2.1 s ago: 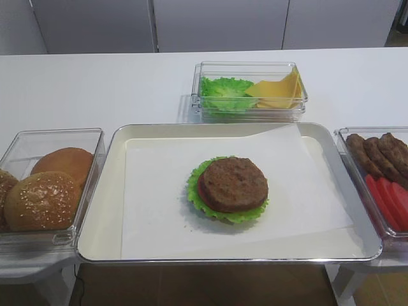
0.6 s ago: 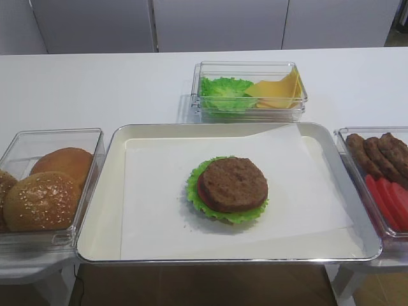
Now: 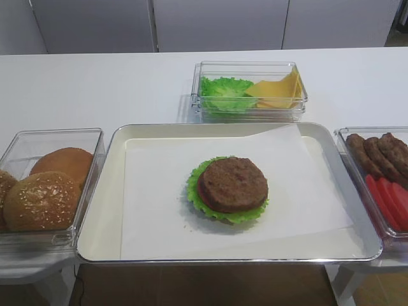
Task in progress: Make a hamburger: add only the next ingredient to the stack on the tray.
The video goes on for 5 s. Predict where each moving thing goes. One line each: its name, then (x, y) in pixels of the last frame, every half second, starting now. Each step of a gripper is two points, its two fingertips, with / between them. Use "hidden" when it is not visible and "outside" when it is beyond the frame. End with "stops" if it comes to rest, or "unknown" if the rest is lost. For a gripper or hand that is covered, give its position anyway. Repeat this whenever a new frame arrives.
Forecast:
sesame top bun: (3, 194) (3, 194) (2, 194) (1, 189) (1, 157) (37, 107) (125, 87) (213, 130) (236, 153) (239, 160) (241, 169)
robot's left gripper: outside outside outside outside outside (11, 74)/(22, 63) (113, 63)/(121, 49) (212, 118)/(223, 107) (230, 148)/(241, 138) (228, 148)/(239, 137) (231, 159)/(242, 148)

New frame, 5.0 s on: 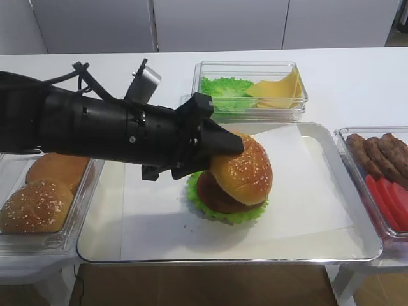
sesame top bun: (241, 168) (240, 171) (237, 170) (238, 172) (241, 177) (243, 178) (240, 175) stops
robot's left gripper: (231, 157)/(242, 147) (230, 159)/(241, 149) (228, 159)/(240, 148) (231, 166)/(242, 156) (232, 169)/(244, 158) (232, 169)/(244, 159) (226, 163)/(240, 150) (226, 165)/(242, 149) (223, 168)/(246, 148) (213, 161)/(237, 141) (216, 162)/(240, 141)

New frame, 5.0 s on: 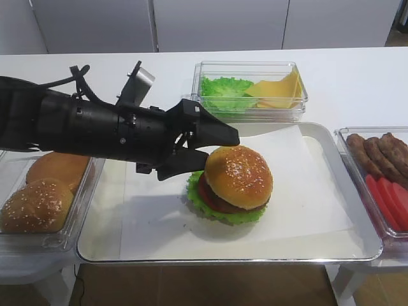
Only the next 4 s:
robot's left gripper: (216, 162)/(240, 141) (209, 162)/(234, 142) (190, 139)/(217, 121) (123, 98)/(153, 88) outside/(35, 122) outside outside outside outside

